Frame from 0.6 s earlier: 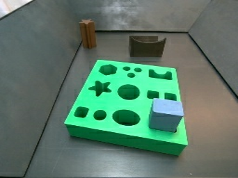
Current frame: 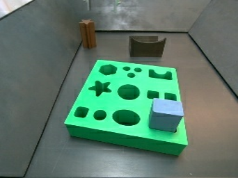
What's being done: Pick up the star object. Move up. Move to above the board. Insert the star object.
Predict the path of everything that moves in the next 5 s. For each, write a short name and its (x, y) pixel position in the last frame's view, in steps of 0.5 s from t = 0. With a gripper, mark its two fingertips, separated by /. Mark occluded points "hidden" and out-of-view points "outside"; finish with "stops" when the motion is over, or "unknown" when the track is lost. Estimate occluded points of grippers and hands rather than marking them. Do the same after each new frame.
brown star-shaped peg: (88, 34) (88, 34) (88, 34) (88, 34) (87, 32) (87, 26) (86, 12) (85, 3) (87, 1) (91, 1) (100, 1)
gripper: (114, 12)/(92, 11) (100, 21)/(78, 19) (100, 31)/(79, 30) (93, 31)/(84, 30) (93, 29)/(84, 29) (94, 23)/(84, 22) (93, 8)/(83, 8) outside outside outside outside

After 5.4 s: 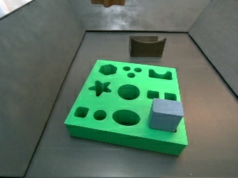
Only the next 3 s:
brown star-shaped peg: (108, 1) (108, 12) (107, 24) (104, 39) (103, 57) (101, 66) (99, 69)
gripper: outside outside (120, 14)/(100, 13) (116, 37)/(97, 35) (115, 50)/(98, 48) (112, 64)/(95, 61) (110, 66)/(94, 64)

